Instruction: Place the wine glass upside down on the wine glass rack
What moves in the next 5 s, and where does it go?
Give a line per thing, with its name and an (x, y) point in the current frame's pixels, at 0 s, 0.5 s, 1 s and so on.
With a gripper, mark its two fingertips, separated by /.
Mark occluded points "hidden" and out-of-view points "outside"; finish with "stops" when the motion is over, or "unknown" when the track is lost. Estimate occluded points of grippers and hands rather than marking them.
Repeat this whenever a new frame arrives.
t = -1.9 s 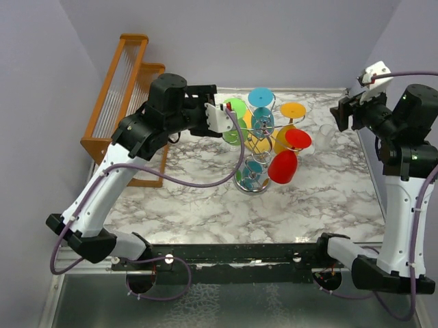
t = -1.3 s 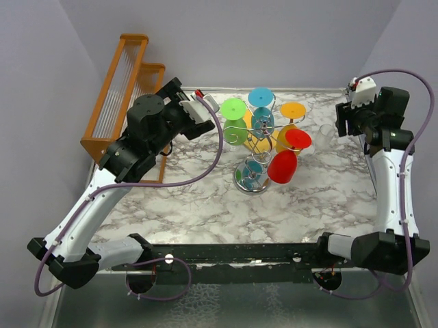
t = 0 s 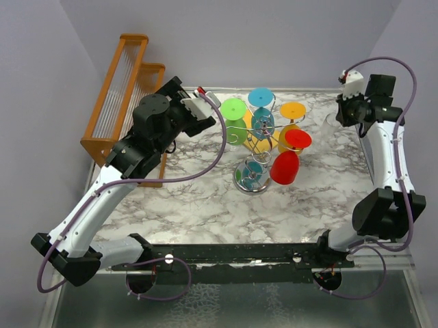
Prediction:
clear wine glass: (326, 131) (312, 89) (290, 69) (269, 80) (267, 82) (266, 84) (259, 89) (244, 99) (229, 109) (218, 144) (232, 173)
robot's left gripper: (180, 85)/(202, 111) (181, 83)/(207, 104) (198, 78)/(226, 94) (210, 79)/(230, 87) (222, 93)/(229, 94) (223, 93)/(226, 93) (224, 91)/(225, 91) (208, 84)/(210, 85) (184, 78)/(186, 79) (189, 112)/(190, 114) (220, 133)/(220, 135)
robot's right gripper: (338, 117)/(339, 117) (359, 62)/(361, 62) (307, 54)/(309, 53) (296, 66)/(297, 65) (295, 68)/(296, 66) (294, 69)/(294, 68) (293, 71)/(294, 70) (290, 81)/(297, 68) (295, 83)/(306, 66) (294, 87)/(305, 70) (291, 94)/(301, 78)

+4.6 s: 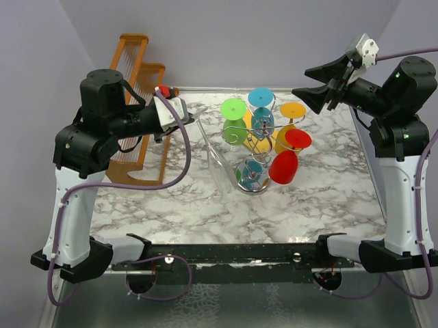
clear wine glass: (216, 155) (239, 180) (244, 175) (240, 165) (234, 159) (228, 155) (230, 159) (233, 161) (236, 162) (232, 159) (230, 157)
robot's left gripper: (195, 117)/(195, 119) (233, 138)/(233, 140) (246, 141)/(246, 142) (242, 128)/(242, 130) (237, 123)/(236, 125) (228, 126)/(228, 127) (233, 129)/(233, 131) (236, 135)/(236, 137) (238, 137)/(237, 145) (241, 136)/(239, 154) (240, 138)/(236, 171)
robot's right gripper: (294, 88)/(305, 71) (290, 97)/(300, 82) (293, 100)/(305, 85) (293, 101)/(304, 86) (293, 102)/(305, 87) (295, 102)/(307, 86) stops

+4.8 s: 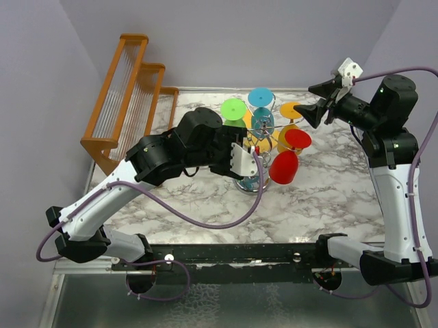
clear wine glass: hidden (220, 126) (220, 126) (220, 126) (220, 126) (220, 126) (220, 126) (220, 126) (220, 126) (218, 120) (207, 93)
robot's left gripper: (241, 137)/(239, 161) (216, 119)/(222, 153) (154, 91)/(181, 101) (179, 96)/(198, 97) (210, 105)/(225, 107) (221, 109)/(233, 111) (223, 109)/(230, 111) (221, 110)/(228, 112) (216, 114)/(221, 116) (214, 120)/(216, 120) (200, 100)/(202, 101)
robot's right gripper: (295, 105)/(308, 88) (301, 98)/(319, 84) (312, 100)/(338, 92) (328, 103)/(356, 100) (328, 104)/(355, 100) (325, 106)/(352, 101) (324, 108)/(350, 103) (324, 108)/(350, 103) (324, 110)/(350, 104) (324, 110)/(349, 105) (321, 112)/(347, 104)

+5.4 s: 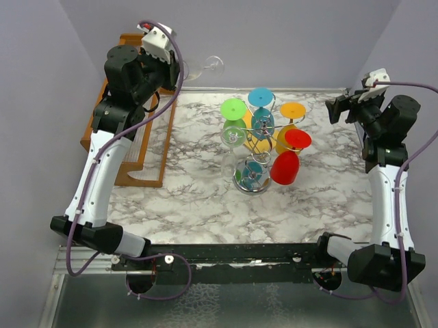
clear wine glass: (198, 69) (215, 69) (230, 71) (237, 71) (238, 72) (239, 73) (241, 91) (244, 118) (247, 145) (253, 157) (260, 165)
robot's left gripper: (180, 62)/(182, 63) (189, 60)/(191, 61) (206, 61)/(207, 62) (209, 62)/(211, 63) (212, 63)/(213, 63) (212, 63)/(214, 64) (205, 68)/(215, 74) (168, 64)/(196, 79) (151, 65)/(182, 77) (150, 69)/(180, 79) (156, 71)/(185, 81)
robot's right gripper: (327, 101)/(355, 91) (321, 85)/(345, 71) (271, 77)/(286, 61) (268, 73)/(275, 68) (267, 75)/(271, 73) (268, 75)/(269, 75) (277, 70)/(278, 69) (283, 73)/(285, 72) (274, 104)/(275, 102) (285, 138)/(285, 136) (287, 140)/(287, 137)

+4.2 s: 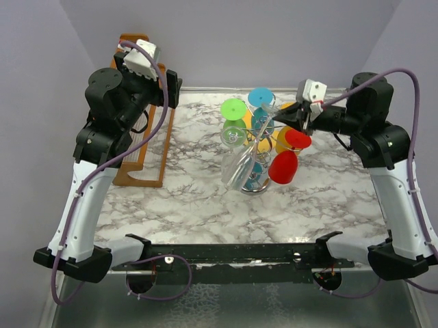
clear wine glass: (248, 151) (256, 160) (263, 168) (266, 174) (263, 173) (259, 168) (255, 174) (253, 177) (259, 176) (260, 180) (261, 183)
robot's right gripper: (273, 115)/(274, 113) (287, 140)/(288, 138) (285, 141)/(285, 138) (279, 138)/(279, 135) (275, 139)/(275, 137) (269, 137)/(269, 135) (263, 140)/(262, 137) (260, 142)/(260, 139) (270, 141)/(270, 139) (273, 145)/(273, 143) (272, 149)/(272, 146)

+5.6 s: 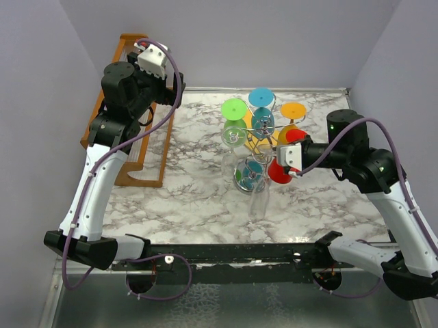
clear wine glass: (261, 184) (264, 179) (261, 173) (259, 172) (259, 170) (259, 169) (259, 172) (259, 175) (259, 175) (259, 172) (259, 171)
robot's left gripper: (157, 71)/(185, 83) (157, 71)/(185, 83) (157, 74)/(185, 86) (157, 80)/(184, 92) (157, 90)/(185, 102) (143, 96)/(174, 107) (138, 106)/(169, 116) (136, 107)/(166, 118) (129, 107)/(160, 116) (119, 107)/(152, 116) (114, 109)/(148, 117)
robot's right gripper: (273, 154)/(273, 149) (274, 156)/(274, 148) (276, 161)/(276, 149) (292, 152)/(303, 126) (326, 108)/(361, 95) (333, 110)/(370, 102) (341, 117)/(380, 111) (339, 119)/(377, 113) (336, 122)/(372, 115) (337, 124)/(374, 116) (337, 126)/(373, 119)

